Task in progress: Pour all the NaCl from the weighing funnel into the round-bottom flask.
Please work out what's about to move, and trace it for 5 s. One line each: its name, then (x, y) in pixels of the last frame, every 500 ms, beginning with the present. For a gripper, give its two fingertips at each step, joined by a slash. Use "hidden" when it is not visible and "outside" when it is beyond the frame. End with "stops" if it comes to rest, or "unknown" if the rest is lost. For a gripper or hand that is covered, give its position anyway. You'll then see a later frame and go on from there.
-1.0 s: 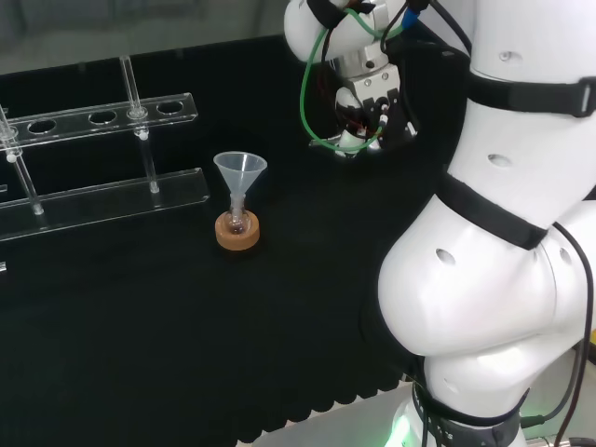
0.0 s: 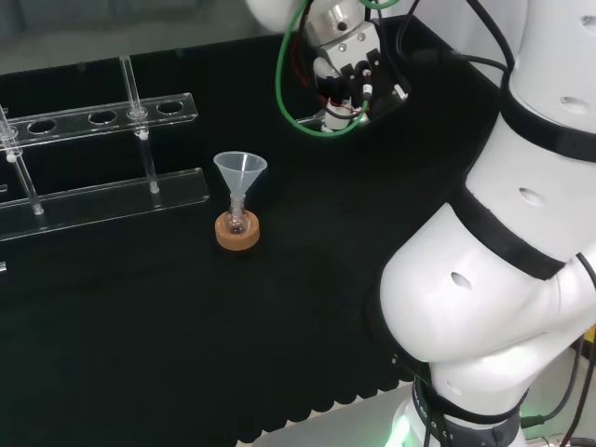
glass weighing funnel: (326, 118) (312, 123) (298, 128) (286, 137) (277, 144) (270, 143) (266, 142) (264, 142) (261, 142) stops
robot gripper: (332, 129)/(339, 117) (319, 134)/(326, 122) (305, 139)/(312, 127) (293, 147)/(301, 135) (284, 154)/(292, 142) (279, 151)/(285, 139) (275, 150)/(282, 138) (272, 148)/(278, 136) (270, 147)/(275, 134) stops

